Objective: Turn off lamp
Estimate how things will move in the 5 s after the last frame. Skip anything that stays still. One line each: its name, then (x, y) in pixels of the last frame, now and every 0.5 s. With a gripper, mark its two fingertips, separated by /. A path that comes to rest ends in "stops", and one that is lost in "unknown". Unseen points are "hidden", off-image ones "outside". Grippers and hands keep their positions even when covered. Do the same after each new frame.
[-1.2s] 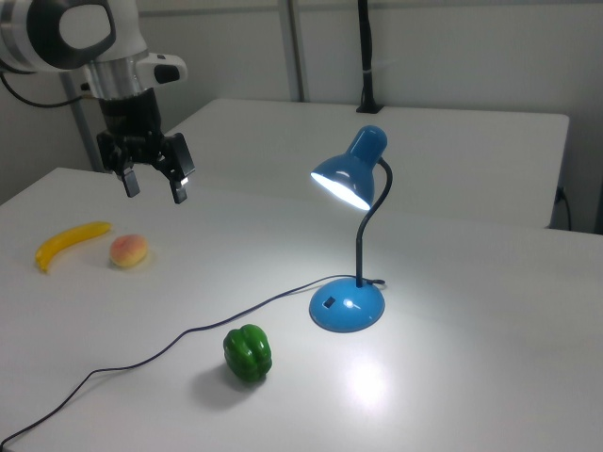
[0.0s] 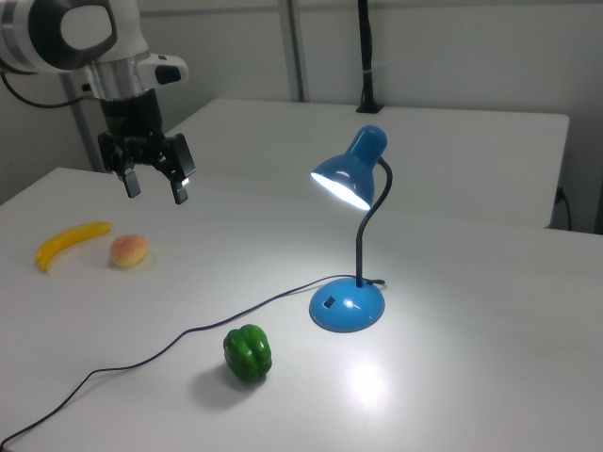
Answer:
gripper: (190, 203)/(148, 199) (187, 206)/(152, 202) (175, 209)/(167, 208) (171, 209)/(171, 209) (178, 208)/(177, 208) (206, 218)/(206, 218) (231, 244)/(230, 244) (258, 273)/(257, 273) (276, 290)/(276, 290) (300, 302)/(300, 302) (320, 306)/(320, 306)

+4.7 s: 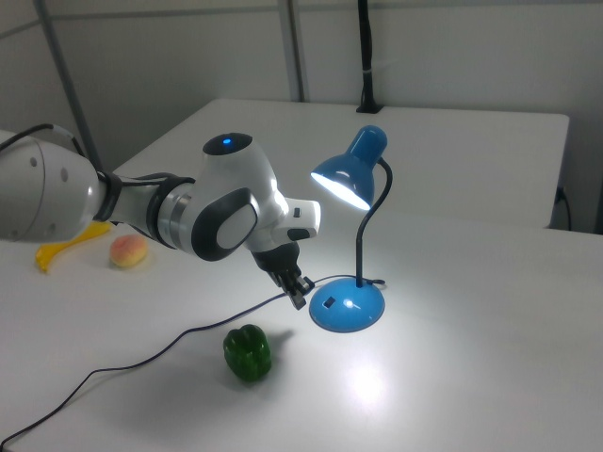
gripper: (310, 306)/(310, 306) (329, 302)/(329, 302) (336, 300)/(336, 300) (336, 305)/(336, 304) (336, 305)/(336, 305) (336, 307)/(336, 307) (334, 310)/(334, 309) (308, 300)/(308, 300) (246, 252)/(246, 252) (191, 219)/(191, 219) (176, 209)/(157, 208)

